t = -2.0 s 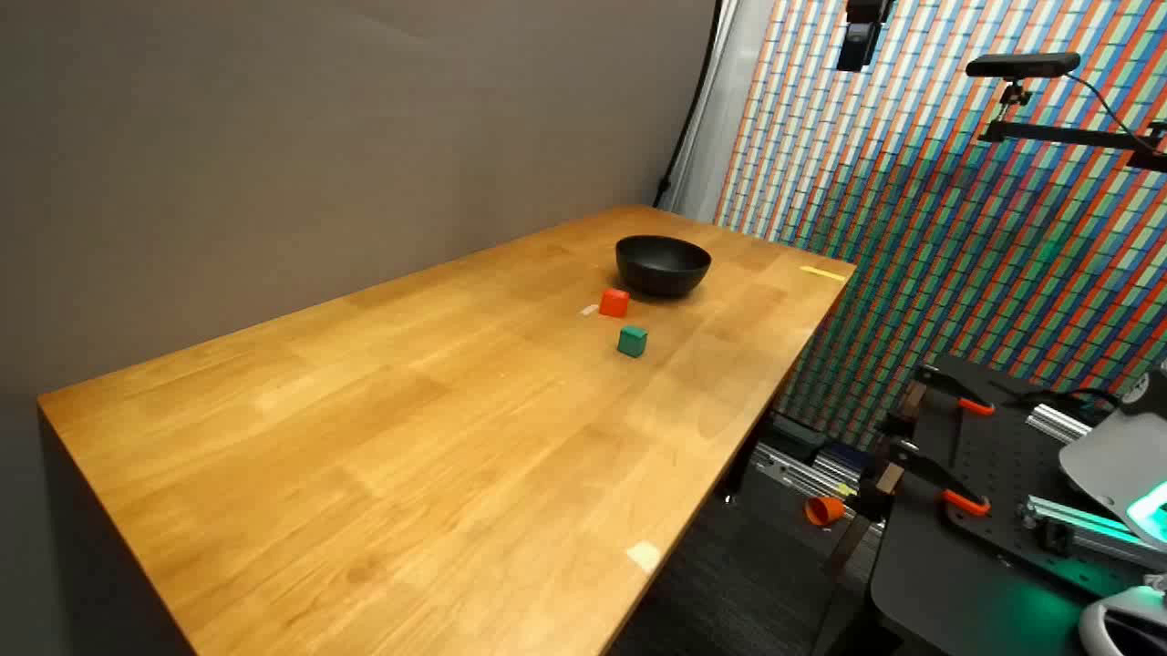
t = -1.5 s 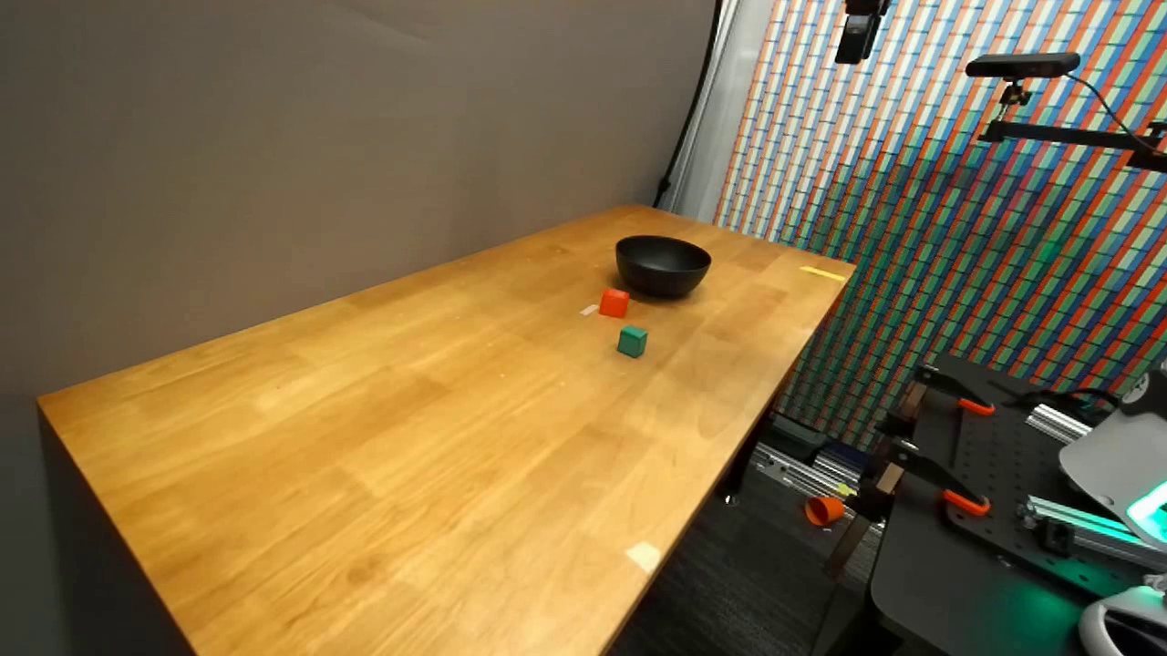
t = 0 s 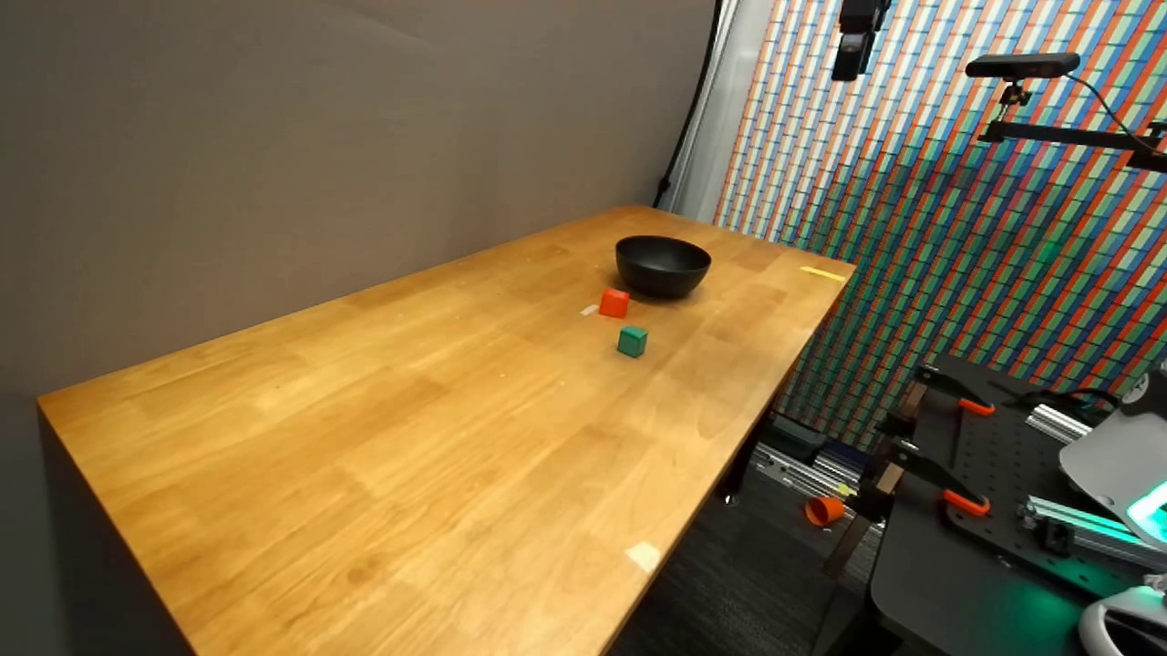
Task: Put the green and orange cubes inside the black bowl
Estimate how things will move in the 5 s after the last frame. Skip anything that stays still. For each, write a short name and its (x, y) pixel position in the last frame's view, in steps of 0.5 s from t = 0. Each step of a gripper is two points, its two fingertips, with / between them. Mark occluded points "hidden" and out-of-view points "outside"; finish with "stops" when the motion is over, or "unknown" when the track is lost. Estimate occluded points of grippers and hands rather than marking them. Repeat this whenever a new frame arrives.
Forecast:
green cube: (633, 341) (633, 341) (633, 341) (633, 341) (633, 341) (633, 341) (633, 341) (634, 334) (638, 318) (656, 264) (653, 259)
gripper: (852, 73)/(842, 81) (784, 140)/(772, 152) (719, 194)/(702, 205) (688, 235)/(671, 245) (672, 277)/(658, 289) (648, 309)/(634, 325) (646, 320)/(631, 340) (648, 336)/(635, 355) (643, 339)/(638, 346) (665, 271)/(659, 278) (700, 209)/(693, 218)

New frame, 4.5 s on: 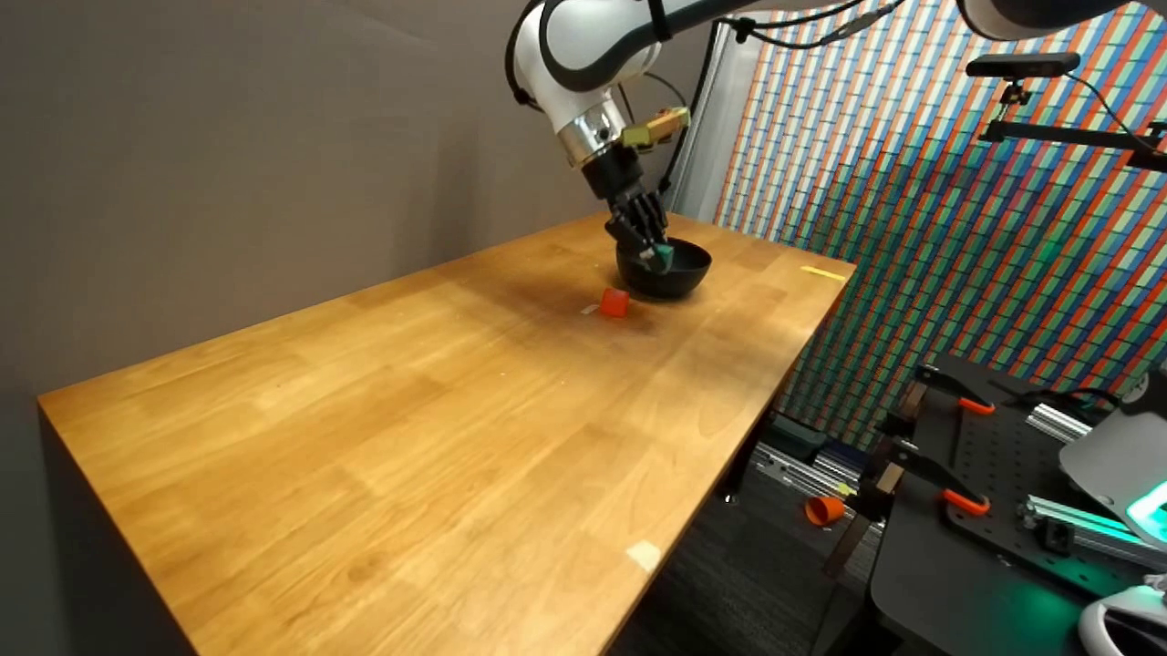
gripper: (668, 264)/(662, 271) (701, 208)/(694, 217) (701, 216)/(688, 235) (659, 179)/(639, 199) (606, 186)/(582, 195) (597, 184)/(571, 193) (568, 204)/(529, 212) (585, 233)/(543, 246) (626, 263)/(584, 279) (666, 304)/(626, 322) (674, 308)/(636, 326)

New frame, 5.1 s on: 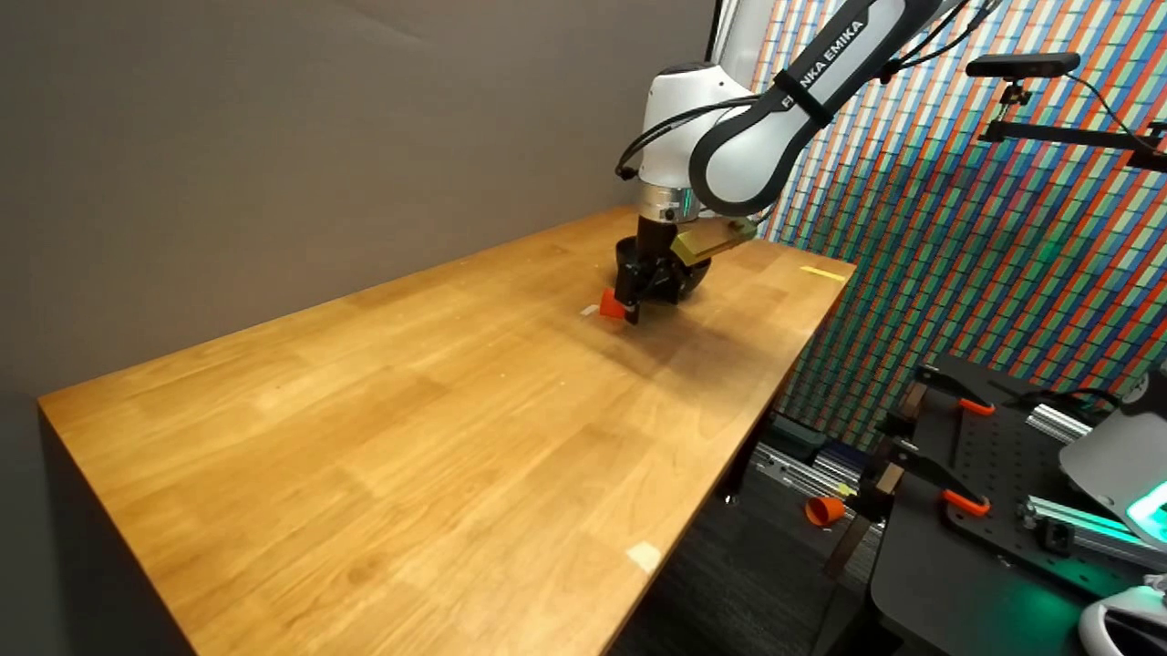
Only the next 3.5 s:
orange cube: (615, 302) (615, 302) (616, 300) (620, 294) (625, 265) (644, 257) (656, 264) (656, 261)
gripper: (669, 305)/(632, 323) (654, 298)/(619, 317) (629, 297)/(602, 314) (616, 298)/(601, 307) (624, 267)/(607, 275) (652, 219)/(634, 228) (670, 217)/(631, 233) (670, 227)/(628, 235)

